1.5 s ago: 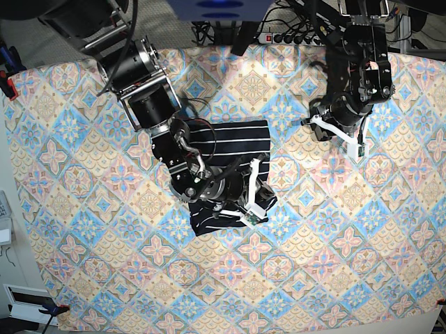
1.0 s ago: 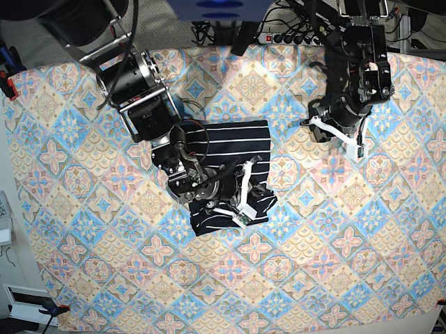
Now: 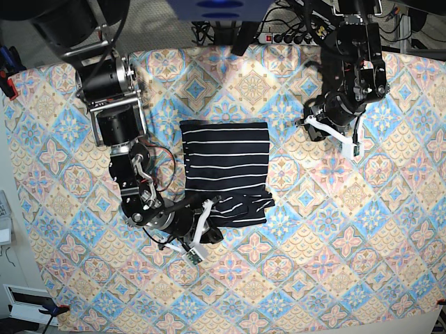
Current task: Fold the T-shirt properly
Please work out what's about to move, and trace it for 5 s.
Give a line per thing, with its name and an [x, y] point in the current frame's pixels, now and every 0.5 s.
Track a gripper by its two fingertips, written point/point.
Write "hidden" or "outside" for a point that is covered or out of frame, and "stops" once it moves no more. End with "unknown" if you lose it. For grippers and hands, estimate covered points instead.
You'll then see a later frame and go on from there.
navy white-striped T-shirt: [227, 177] [227, 177] [227, 177] [227, 177] [203, 190] [162, 213] [158, 215] [153, 216] stops
robot's left gripper: [308, 132]/[307, 132] [308, 134]/[307, 135] [308, 135]/[307, 135] [318, 132]/[318, 132] [315, 128]/[314, 128] [315, 128]/[314, 128] [314, 128]/[313, 129] [314, 128]/[313, 128] [314, 128]/[313, 128] [313, 126]/[312, 126] [320, 119]/[320, 119]
robot's right gripper: [216, 228]/[215, 228] [244, 180]/[244, 180] [269, 159]/[268, 159] [274, 139]/[274, 139] [239, 165]/[239, 165] [188, 193]/[187, 193] [171, 206]/[171, 206] [198, 225]/[198, 225] [186, 218]/[185, 218] [177, 229]/[177, 229] [168, 205]/[168, 205]

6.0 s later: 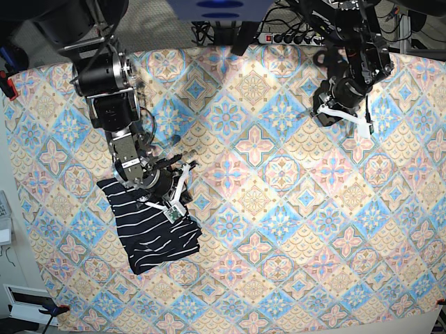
robot's left gripper: [319, 119]/[318, 119] [318, 119]/[318, 119] [320, 117]/[320, 117] [324, 98]/[323, 98] [322, 71]/[322, 71] [309, 45]/[309, 46] [302, 25]/[302, 25] [296, 6]/[295, 6] outside outside outside
robot's right gripper: [182, 190]/[182, 190] [177, 197]/[176, 197] [172, 181]/[172, 182] [141, 135]/[141, 135] [116, 83]/[116, 83] [108, 46]/[108, 46] [114, 21]/[113, 21] [122, 2]/[122, 2] outside outside outside

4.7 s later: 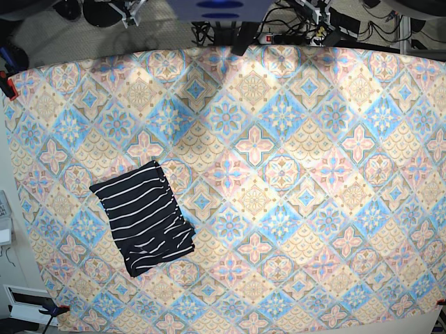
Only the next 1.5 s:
robot's left gripper: outside outside [289, 4]/[289, 4] [282, 12]/[281, 12]
robot's right gripper: outside outside outside [168, 3]/[168, 3]

